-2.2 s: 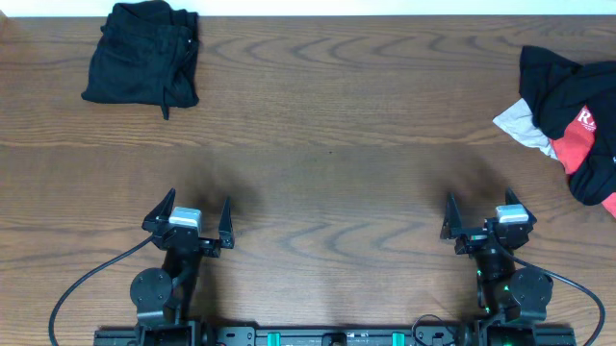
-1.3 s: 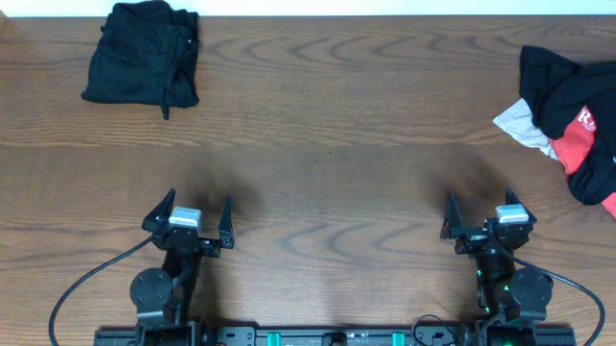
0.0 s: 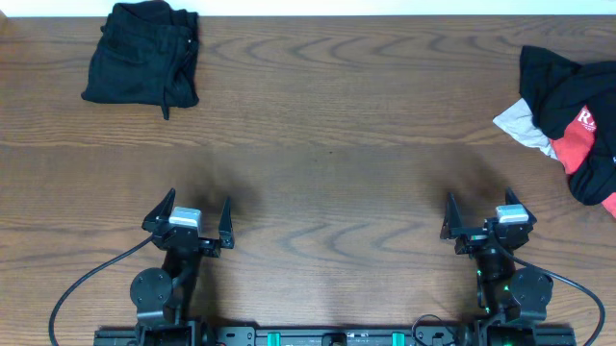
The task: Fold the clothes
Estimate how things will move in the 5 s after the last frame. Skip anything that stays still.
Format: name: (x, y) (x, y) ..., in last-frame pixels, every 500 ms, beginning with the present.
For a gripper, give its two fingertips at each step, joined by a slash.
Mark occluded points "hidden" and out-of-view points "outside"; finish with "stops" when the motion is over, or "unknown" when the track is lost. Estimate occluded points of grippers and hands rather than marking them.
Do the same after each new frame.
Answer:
black polo shirt: (583, 113) (583, 113) (583, 113) (583, 113) (583, 113) (583, 113) (583, 113) (583, 113) (583, 113) (581, 108) (540, 106)
robot's right gripper: (451, 193)/(505, 189) (441, 194)/(476, 192) (448, 190)/(478, 183) (518, 152)/(566, 177) outside outside outside outside outside outside (576, 65)/(576, 65)

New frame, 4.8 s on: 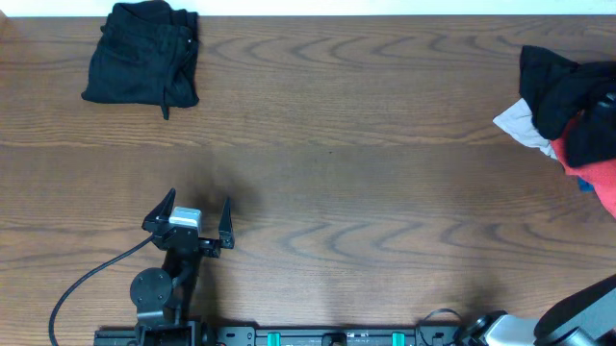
black polo shirt: (577, 102) (488, 112) (436, 130) (385, 149) stops
robot's right gripper: outside (457, 80)/(457, 80) (327, 145)/(343, 145) (378, 131)/(425, 134) (463, 161)/(505, 185) (448, 190)/(487, 213) (437, 194)/(470, 215) (435, 192)/(462, 210) (442, 197)/(450, 202) (447, 194)/(447, 194) (454, 149)/(454, 149)

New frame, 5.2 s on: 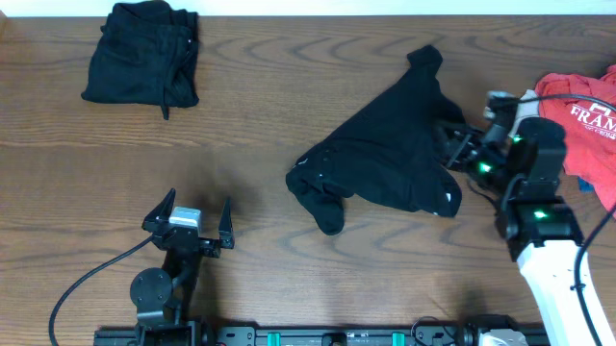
black polo shirt: (386, 151) (386, 151) (386, 151) (386, 151) (386, 151) (386, 150) (382, 145) (376, 137) (364, 127) (354, 127) (352, 128)
robot's right gripper: (433, 122)/(433, 122) (439, 167)/(459, 180) (440, 203)/(471, 222) (430, 205)/(458, 224) (434, 195)/(449, 206) (441, 197)/(441, 197) (429, 109)/(429, 109) (338, 89)/(338, 89) (272, 70)/(272, 70) (280, 53)/(311, 54) (367, 69)/(410, 80)

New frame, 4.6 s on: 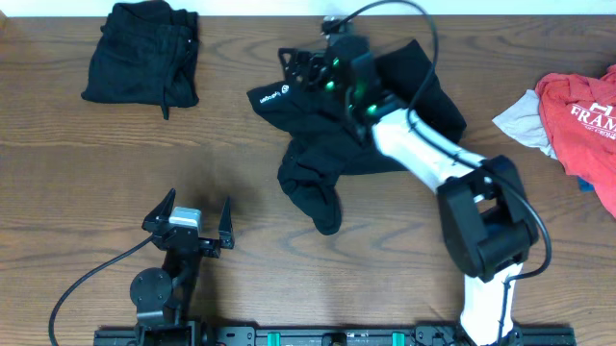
black polo shirt: (352, 128) (352, 128) (352, 128) (352, 128) (352, 128) (354, 129) (363, 134) (373, 139) (376, 142) stops
robot's left gripper: (175, 190)/(226, 197) (175, 190)/(226, 197) (175, 190)/(226, 197) (175, 190)/(226, 197) (175, 190)/(226, 197) (175, 190)/(226, 197) (175, 190)/(226, 197) (175, 190)/(226, 197) (175, 190)/(226, 197) (195, 190)/(242, 202) (250, 205)/(278, 238)
robot's right gripper: (290, 50)/(328, 52) (392, 81)/(437, 92) (414, 123)/(455, 130) (410, 128)/(440, 132) (404, 132)/(431, 135) (417, 136)/(420, 136) (450, 144)/(450, 144) (458, 163)/(460, 163) (455, 162)/(463, 163) (448, 168)/(480, 171) (446, 164)/(481, 168)

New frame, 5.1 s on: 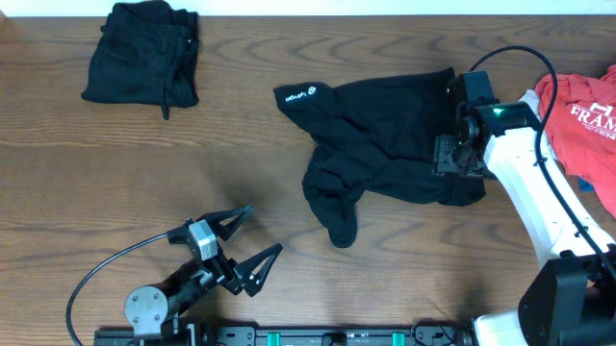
robot's left gripper: (250, 205)/(278, 241) (242, 161)/(273, 200) (190, 141)/(230, 131) (184, 157)/(239, 157) (264, 205)/(313, 209) (294, 225)/(338, 218) (312, 223)/(354, 215) (316, 224)/(348, 217) (333, 219)/(335, 219) stops
robot's right gripper: (446, 164)/(482, 168) (444, 163)/(480, 167) (443, 164)/(480, 168) (442, 162)/(481, 166) (452, 160)/(491, 166) (457, 160)/(496, 167) (457, 160)/(496, 167) (457, 161)/(495, 167) (460, 168)/(498, 176) (452, 181)/(488, 193) (442, 184)/(470, 194)

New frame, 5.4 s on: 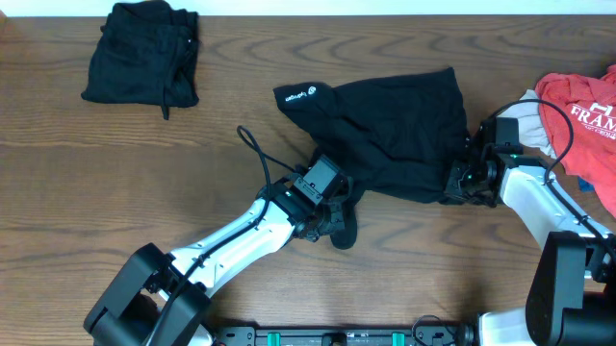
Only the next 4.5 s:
black polo shirt: (379, 145) (377, 148) (378, 160) (387, 178) (392, 182) (385, 176) (389, 145) (385, 58) (375, 14) (375, 29)
robot's left gripper: (332, 221)/(333, 221) (327, 220)/(328, 220) (324, 211)/(324, 211) (285, 182)/(286, 182) (256, 152)/(257, 152) (230, 138)/(231, 139) (243, 75)/(244, 75) outside outside outside
robot's right gripper: (454, 188)/(456, 189) (456, 178)/(456, 178) (475, 158)/(475, 158) (516, 135)/(516, 135) (554, 118)/(554, 118) (583, 112)/(583, 112) (578, 74)/(578, 74) outside outside outside

